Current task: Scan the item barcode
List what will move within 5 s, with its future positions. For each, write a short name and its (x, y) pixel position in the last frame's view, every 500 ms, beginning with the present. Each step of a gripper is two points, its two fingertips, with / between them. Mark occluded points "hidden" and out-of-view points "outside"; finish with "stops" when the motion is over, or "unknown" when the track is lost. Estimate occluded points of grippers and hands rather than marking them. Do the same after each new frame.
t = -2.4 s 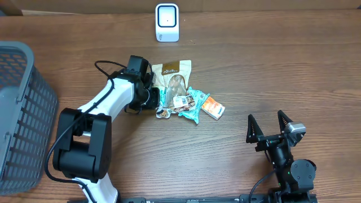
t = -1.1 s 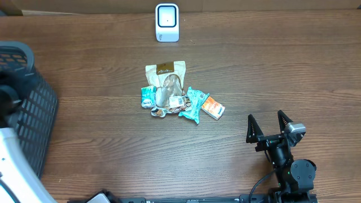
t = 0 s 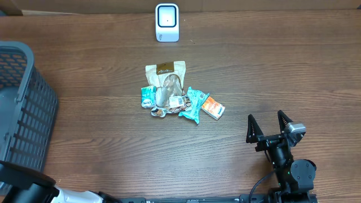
green-lidded jar: hidden hidden hidden hidden hidden hidden (34, 23) (105, 64) (122, 96) (126, 102) (127, 103)
robot's left gripper: outside outside outside outside outside/(2, 157) outside (57, 44)/(71, 35) (105, 86)/(119, 83) (119, 110)/(132, 108) (118, 115)/(136, 112) (115, 115)/(137, 111)

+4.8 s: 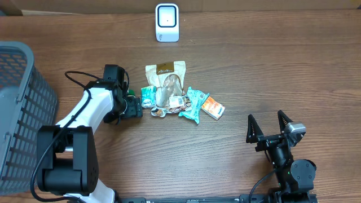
robot's left gripper: (117, 118)/(138, 114) (104, 91)/(132, 85) (60, 70)/(89, 57) (34, 77)/(57, 57) (33, 81)/(60, 64) (48, 79)/(77, 68) (32, 73)/(63, 63) (33, 67)/(63, 56) stops
robot's right gripper: (251, 115)/(278, 111) (251, 115)/(278, 111) (251, 115)/(278, 111) (251, 115)/(278, 112) (242, 119)/(266, 113) (241, 121)/(264, 115) (241, 121)/(264, 115) (240, 117)/(264, 111) (230, 94)/(249, 91) (210, 112)/(211, 112) (209, 121)/(210, 122)

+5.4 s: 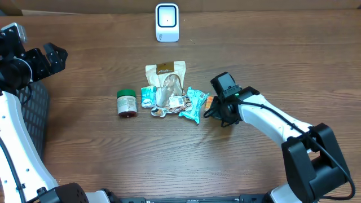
orange tissue pack: (214, 105) (218, 102) (218, 102) hidden hidden (228, 103) (228, 103) (226, 101) (216, 88) (215, 62) (203, 68)
robot's right gripper: (219, 113)/(221, 114) (224, 90)/(229, 92) (208, 89)/(211, 90) (209, 103)/(210, 103) (219, 104)/(225, 106) (239, 90)/(249, 94) (231, 105)/(240, 108) (232, 108)/(233, 109) (219, 90)/(219, 90) (220, 69)/(220, 69) (210, 69)/(210, 69)

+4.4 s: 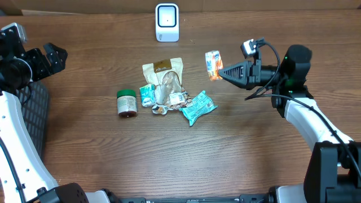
orange tissue pack: (214, 65) (205, 67) (200, 69) (198, 41) (184, 4) (171, 13) (169, 21) (179, 23) (203, 33) (235, 47) (260, 79)
robot's right gripper: (219, 73)/(219, 73) (215, 67)/(215, 67) (204, 90)/(204, 90) (207, 36)/(207, 36) (186, 0)/(187, 0) (175, 23)/(175, 23) (175, 21)/(175, 21) (174, 20)/(174, 20) (173, 21)/(173, 21) (244, 55)/(244, 55) (269, 86)/(269, 87)

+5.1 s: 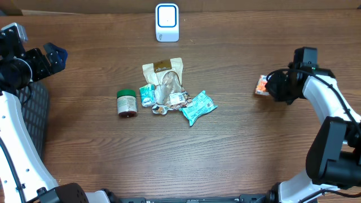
teal wipes packet: (198, 108) (198, 108) (198, 108) (198, 108) (198, 108) hidden (197, 107) (199, 101) (200, 96) stops
robot's right gripper: (268, 91)/(268, 91) (262, 87)/(274, 97) (214, 81)/(226, 85) (179, 115)/(179, 115) (192, 119)/(192, 119) (180, 118)/(180, 118) (184, 126)/(184, 126) (211, 112)/(211, 112) (217, 92)/(225, 97) (201, 101)/(214, 111) (204, 100)/(211, 105)

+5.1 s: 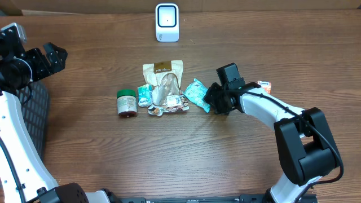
teal wipes packet: (199, 95) (203, 88) (206, 81) (205, 77) (188, 17) (183, 1) (174, 5) (180, 3) (179, 2) (174, 3) hidden
robot's right gripper: (206, 100)/(210, 103) (208, 99)/(209, 99) (215, 79)/(215, 79) (215, 80)/(216, 80) (198, 17)/(199, 17) outside (178, 6)/(178, 5) (179, 4)/(179, 4) (182, 2)/(183, 2) (180, 4)/(180, 3) (170, 16)/(170, 16)

